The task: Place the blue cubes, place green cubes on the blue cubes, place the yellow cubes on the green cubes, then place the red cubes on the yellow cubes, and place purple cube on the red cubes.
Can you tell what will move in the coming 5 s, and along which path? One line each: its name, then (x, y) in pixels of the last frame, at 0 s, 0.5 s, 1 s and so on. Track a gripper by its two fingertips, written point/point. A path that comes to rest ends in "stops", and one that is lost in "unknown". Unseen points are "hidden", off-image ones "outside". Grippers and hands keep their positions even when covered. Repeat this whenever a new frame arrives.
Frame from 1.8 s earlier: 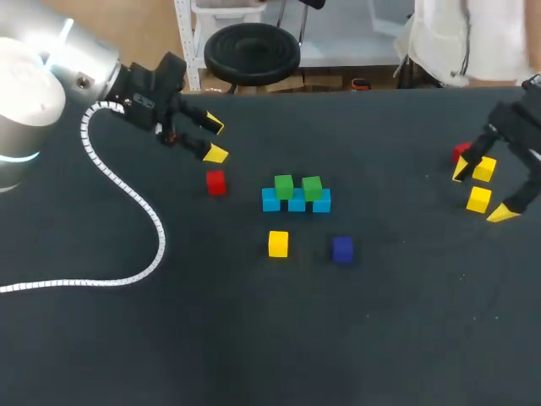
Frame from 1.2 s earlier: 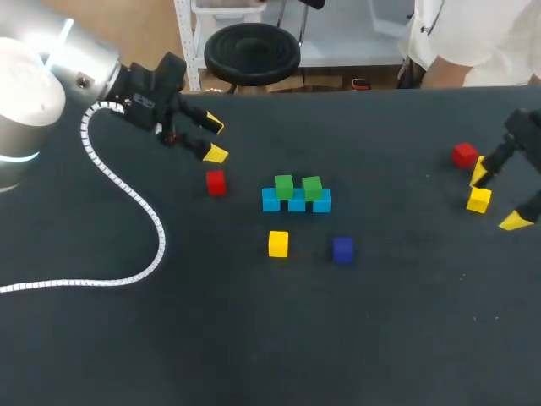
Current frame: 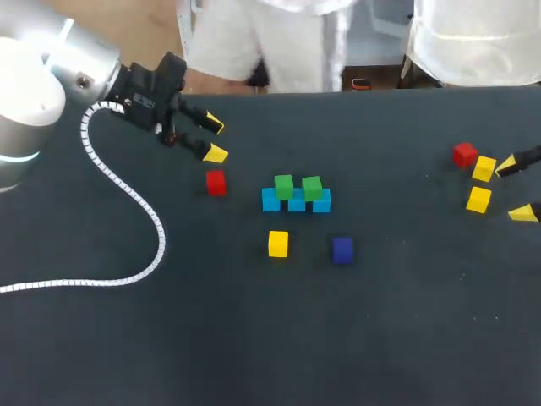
yellow cube: (478, 200) (478, 200) (478, 200) (478, 199) (477, 199) (475, 198) (475, 198) (475, 198) (475, 198) (475, 200) (461, 185)
robot's right gripper: (510, 213)/(497, 174) (489, 209)/(480, 174) (494, 228)/(491, 190) (497, 226)/(493, 188) (493, 229)/(488, 192) (497, 222)/(490, 184) (494, 212)/(481, 174) (483, 215)/(468, 180) (482, 210)/(473, 187) (477, 203)/(472, 191) (462, 188)/(456, 176)

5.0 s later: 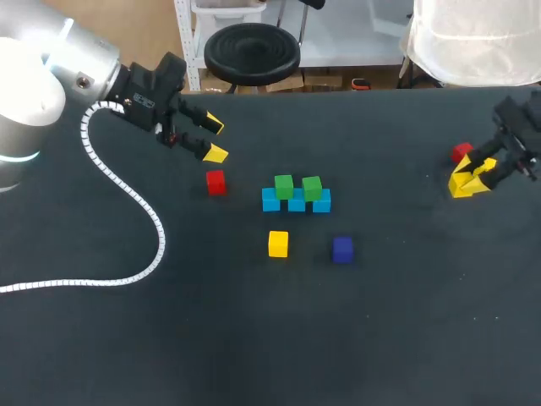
yellow cube: (461, 185) (432, 157) (425, 151) (421, 148) (385, 117) (330, 93) (307, 106) (303, 125) (302, 132) (301, 134) (295, 139)
robot's right gripper: (462, 188)/(456, 176) (432, 160)/(426, 148) (424, 153)/(417, 141) (424, 153)/(417, 141) (389, 123)/(383, 110) (325, 93)/(319, 80) (306, 109)/(301, 97) (305, 135)/(301, 122) (302, 137)/(298, 123) (301, 138)/(297, 124) (294, 144)/(292, 130)

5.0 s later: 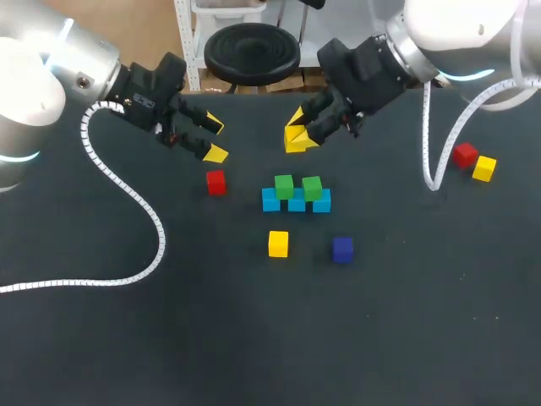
yellow cube: (295, 139) (296, 150) (302, 166) (306, 177) (307, 184) (307, 185) (305, 181) stops
robot's right gripper: (294, 144)/(292, 130) (295, 154)/(294, 141) (301, 171)/(299, 158) (306, 182)/(304, 169) (306, 189)/(305, 177) (306, 190)/(305, 178) (305, 183)/(303, 172) stops

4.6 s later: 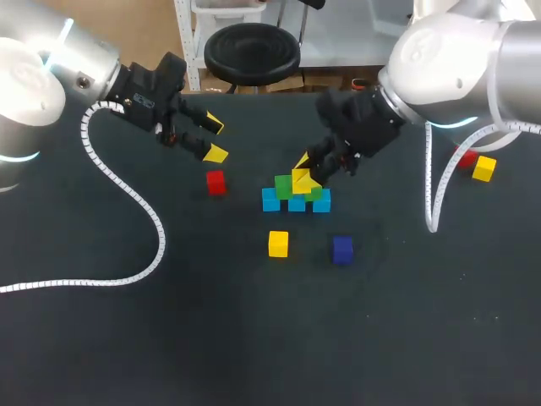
robot's right gripper: (301, 185)/(299, 173) (300, 182)/(299, 171) (300, 182)/(299, 170) (300, 181)/(299, 170) (298, 180)/(298, 169) (298, 180)/(298, 169) (297, 181)/(297, 167) (302, 183)/(299, 153) (329, 178)/(322, 140) (359, 186)/(352, 148) (368, 191)/(365, 149)

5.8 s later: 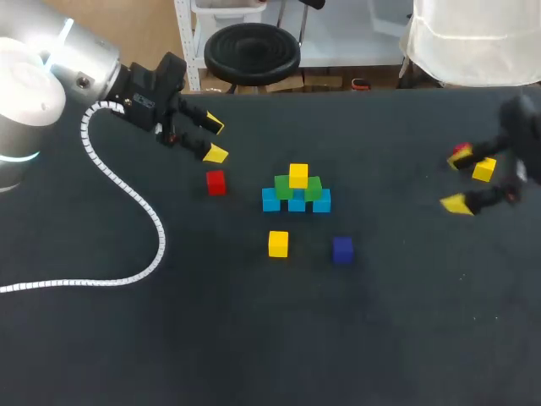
yellow cube: (484, 168) (484, 168) (484, 168) (484, 168) (484, 168) (484, 168) (484, 168) (485, 170) (479, 176) (445, 185) (418, 190)
robot's right gripper: (452, 207)/(459, 169) (513, 224)/(523, 184) (515, 222)/(525, 185) outside (529, 195)/(539, 158) (503, 194)/(513, 160) (498, 190)/(503, 158) (486, 188)/(486, 157) (488, 180)/(488, 168) (447, 191)/(443, 180) (423, 191)/(416, 177)

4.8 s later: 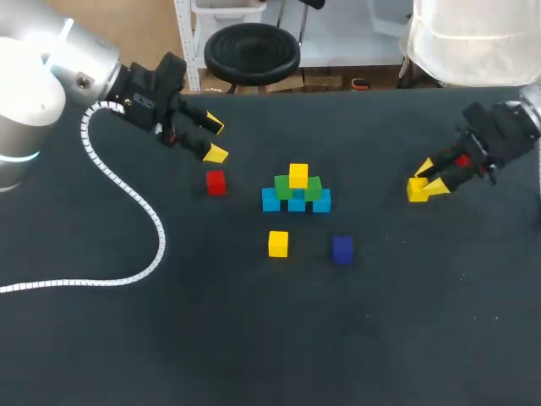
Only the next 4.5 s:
yellow cube: (418, 189) (419, 190) (419, 190) (419, 190) (419, 190) (407, 195) (390, 197) (375, 194) stops
robot's right gripper: (424, 190)/(418, 179) (456, 188)/(445, 163) (458, 200)/(452, 170) (422, 207)/(426, 176) (422, 202)/(423, 177) (420, 199)/(417, 187) (389, 201)/(384, 189) (375, 200)/(370, 187) (429, 190)/(426, 160) (471, 192)/(470, 159)

